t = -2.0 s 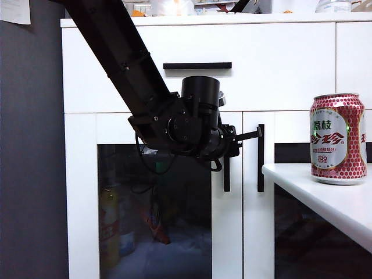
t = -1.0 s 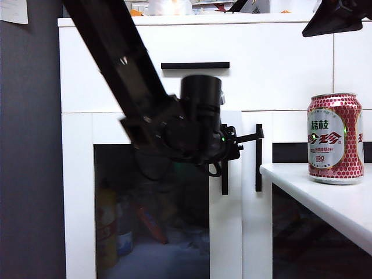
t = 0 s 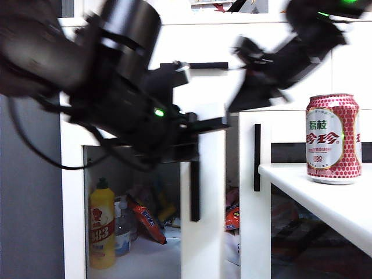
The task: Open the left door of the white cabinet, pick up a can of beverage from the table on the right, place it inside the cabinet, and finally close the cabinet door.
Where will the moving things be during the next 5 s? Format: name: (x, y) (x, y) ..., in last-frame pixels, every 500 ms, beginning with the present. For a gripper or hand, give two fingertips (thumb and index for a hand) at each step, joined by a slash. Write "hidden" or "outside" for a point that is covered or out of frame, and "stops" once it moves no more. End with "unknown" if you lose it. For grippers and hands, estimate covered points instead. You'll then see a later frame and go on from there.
white cabinet door with glass panel: (145, 194) (131, 193) (110, 191) (76, 188) (57, 187) (51, 188) (41, 193) stops
robot's left gripper: (186, 151)/(191, 150) (159, 142)/(164, 142) (117, 30)/(119, 29) (118, 39)/(120, 38) outside outside outside outside (147, 28)/outside stops
robot's right gripper: (221, 110)/(223, 111) (176, 104)/(177, 106) (131, 108)/(133, 110) (102, 101)/(103, 104) (104, 110)/(106, 113) (44, 108)/(46, 111) (60, 40)/(63, 43) outside outside (327, 60)/outside (310, 136)/(367, 134)

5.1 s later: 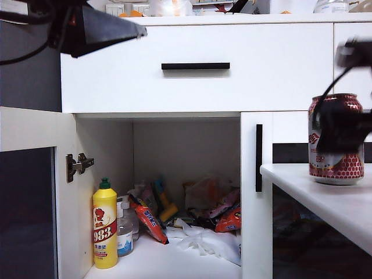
red lychee beverage can: (337, 139) (337, 139) (337, 139) (278, 51) (221, 69) (167, 133) (136, 138) (137, 155) (147, 169) (157, 176) hidden
human hand: outside outside outside outside outside outside outside outside outside (131, 235)/(113, 134) (186, 206)/(153, 132)
robot's left gripper: (144, 30)/outside (143, 39)/outside (142, 42)/outside (110, 15)/outside (36, 0)/outside (26, 8)/outside (15, 3)/outside outside outside outside outside
robot's right gripper: (312, 149)/(368, 147) (290, 158)/(343, 159) (302, 159)/(342, 159) (242, 70)/(272, 77) (187, 78)/(212, 85) (146, 155)/(173, 161) (110, 156)/(137, 163) (108, 165)/(133, 171) (128, 180)/(152, 180) (153, 176)/(176, 178) (179, 181)/(201, 183)

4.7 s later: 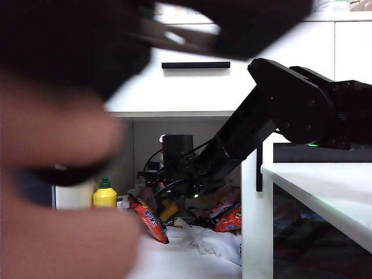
red lychee beverage can: (163, 184) hidden hidden hidden hidden hidden (188, 265) stops
human hand: (131, 235)/(113, 134) (226, 185)/(182, 131) (247, 237)/(142, 127) (255, 260)/(110, 112) (244, 265)/(91, 116) (235, 270)/(78, 122) outside outside outside outside outside
robot's right gripper: (158, 174)/(181, 176) (182, 181)/(204, 184) (184, 182)/(206, 185) (178, 182)/(200, 183) (177, 183)/(202, 183) (174, 173)/(203, 175) (159, 154)/(178, 162) (119, 161)/(120, 162) (112, 176)/(113, 178) (96, 203)/(99, 204) (128, 72)/(130, 73)

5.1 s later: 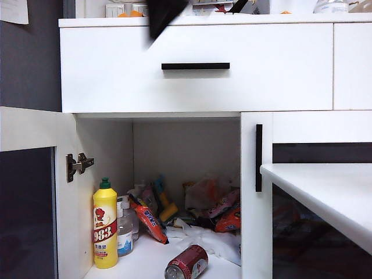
robot's right gripper: (148, 40)/(150, 41) outside outside outside outside outside outside outside stops

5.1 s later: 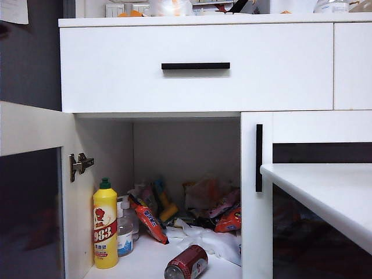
white cabinet door with glass panel: (38, 193) (66, 188) (141, 193) (149, 194) (152, 195) stops
red lychee beverage can: (186, 264) (186, 264) (186, 264) (186, 264) (186, 264) (186, 264) (176, 261) (157, 257) (141, 253) (134, 252) (135, 253)
robot's left gripper: outside (70, 97)/(71, 96) (104, 96)/(106, 95) (158, 119)/(159, 118) (172, 129)/(174, 129) (188, 129)/(189, 128) (194, 135)/(195, 135) (190, 141)/(191, 141) (178, 82)/(179, 82) outside outside

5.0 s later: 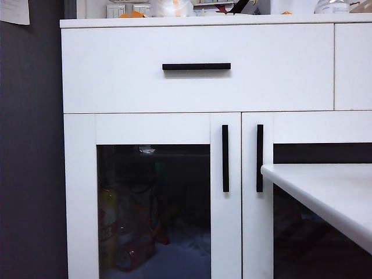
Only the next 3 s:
robot's left gripper: outside outside (1, 118)/(3, 116) (1, 116)/(3, 114) outside outside outside
robot's right gripper: outside (329, 31)/(331, 33) (336, 114)/(339, 115) (344, 136)/(347, 137) outside outside outside

